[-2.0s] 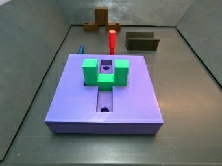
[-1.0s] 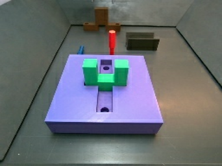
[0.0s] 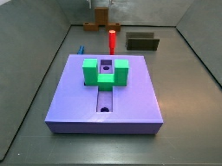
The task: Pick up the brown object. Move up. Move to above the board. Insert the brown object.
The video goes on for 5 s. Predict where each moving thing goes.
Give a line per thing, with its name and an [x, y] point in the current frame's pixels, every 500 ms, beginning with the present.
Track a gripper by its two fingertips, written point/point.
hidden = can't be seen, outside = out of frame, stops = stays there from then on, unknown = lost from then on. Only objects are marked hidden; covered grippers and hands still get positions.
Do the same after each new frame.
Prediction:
brown T-shaped block: [102, 20] [102, 20] [102, 20] [102, 20] [103, 20] [102, 20] [102, 20] [103, 14] [102, 0] hidden hidden
gripper: [109, 9]/[91, 7] [111, 13]/[93, 12] [112, 15]/[94, 14] [111, 16]/[94, 14] [107, 15]/[99, 14] [105, 15]/[97, 14] [106, 15]/[98, 15] [107, 8]/[99, 8] outside outside outside

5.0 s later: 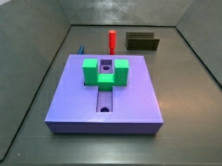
brown T-shaped block: hidden hidden hidden hidden [120, 6] [107, 20] [105, 34] [104, 46] [104, 55] [105, 62] [105, 68]
gripper: outside outside outside outside outside outside [104, 15]/[100, 7] [104, 32]/[105, 24] [102, 39]/[104, 31] [105, 39]/[106, 31] [107, 49]/[108, 39]

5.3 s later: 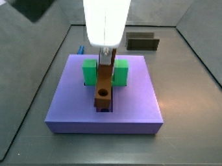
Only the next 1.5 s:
brown T-shaped block: [105, 72] [106, 76] [106, 80] [106, 82]
gripper: [105, 57]/[107, 47] [105, 64]/[106, 54] [109, 67]/[110, 57] [106, 70]/[107, 60]

